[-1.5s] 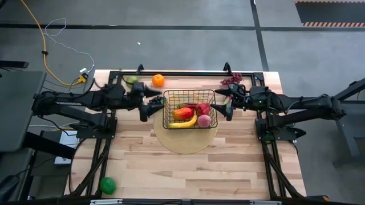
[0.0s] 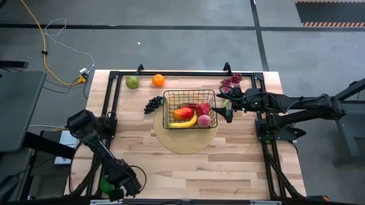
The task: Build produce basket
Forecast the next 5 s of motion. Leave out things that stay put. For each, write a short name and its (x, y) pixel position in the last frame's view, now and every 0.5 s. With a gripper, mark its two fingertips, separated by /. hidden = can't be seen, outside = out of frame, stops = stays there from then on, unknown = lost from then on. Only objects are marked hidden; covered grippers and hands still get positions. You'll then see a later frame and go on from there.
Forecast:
dark green lime: (108, 186) (107, 186) (107, 186) (127, 165) (153, 125) (170, 95) (171, 96) (171, 97) (173, 101) (176, 105) (178, 109)
robot's left gripper: (105, 176)/(108, 192) (106, 176)/(107, 193) (108, 177)/(107, 192) (120, 160)/(119, 173) (162, 112)/(162, 123) (170, 90)/(171, 100) (170, 92)/(171, 102) (170, 92)/(171, 103) (172, 97)/(173, 109) (181, 99)/(185, 110) (175, 106)/(178, 117)

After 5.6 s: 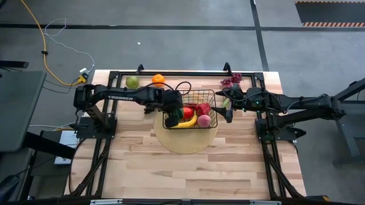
light green pear: (132, 83) (132, 83) (132, 83) (132, 83) (132, 83) (132, 83) (132, 83) (133, 82) (135, 80) (137, 79) (141, 76)
robot's left gripper: (175, 106)/(177, 118) (175, 109)/(177, 122) (171, 105)/(173, 119) (170, 86)/(174, 101) (158, 85)/(163, 98) (137, 75)/(149, 81) (128, 80)/(140, 86) (129, 80)/(141, 85) (130, 77)/(141, 82) (132, 76)/(143, 80) (135, 74)/(144, 78)

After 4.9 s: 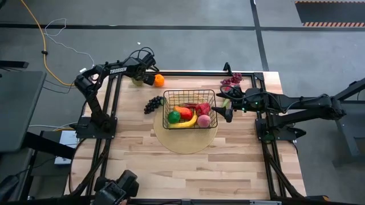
light green pear: (138, 79) (151, 64) (160, 89) (159, 95) (163, 100) (177, 106) (187, 105) (189, 104) stops
robot's left gripper: (134, 76)/(143, 80) (148, 61)/(157, 65) (158, 83)/(160, 92) (157, 92)/(159, 103) (159, 94)/(160, 105) (179, 100)/(182, 112) (187, 100)/(189, 111) (189, 99)/(192, 110) (190, 98)/(193, 109) (188, 97)/(192, 111) (187, 97)/(190, 112)

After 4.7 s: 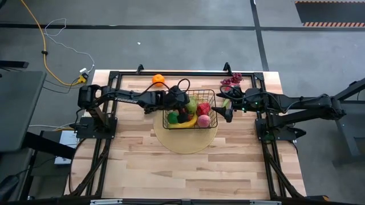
robot's left gripper: (186, 97)/(191, 111) (185, 99)/(187, 114) (159, 86)/(164, 100) (154, 88)/(158, 102) (155, 88)/(158, 102) stops

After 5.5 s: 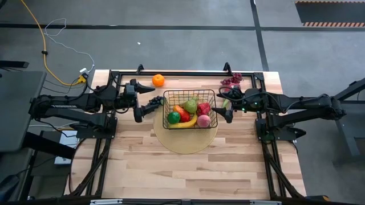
black grape bunch: (154, 104) (154, 104) (154, 104) (154, 104) (152, 103) (151, 102) (149, 92) (150, 78) (156, 90) (165, 94) (182, 93)
robot's left gripper: (155, 89)/(158, 105) (155, 89)/(158, 105) (149, 87)/(158, 98) (149, 92)/(155, 102) (150, 98)/(156, 108) (148, 95)/(152, 102) (147, 90)/(149, 94) (148, 76)/(151, 80) (160, 92)/(162, 97) (164, 95)/(166, 100) (180, 93)/(182, 98)

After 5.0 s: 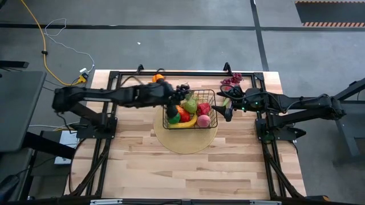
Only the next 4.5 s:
black grape bunch: (182, 93) (181, 98) (180, 102) stops
robot's left gripper: (180, 93)/(182, 98) (178, 102)/(181, 106) (178, 99)/(182, 108) (173, 90)/(178, 100) (166, 89)/(169, 101) (153, 89)/(155, 100) stops
robot's right gripper: (211, 106)/(216, 94) (211, 106)/(216, 94) (211, 106)/(216, 94) (211, 106)/(216, 94) (211, 106)/(216, 94) (211, 101)/(217, 91) (234, 84)/(247, 87) (229, 86)/(241, 92) (227, 88)/(238, 94) (228, 89)/(237, 93)

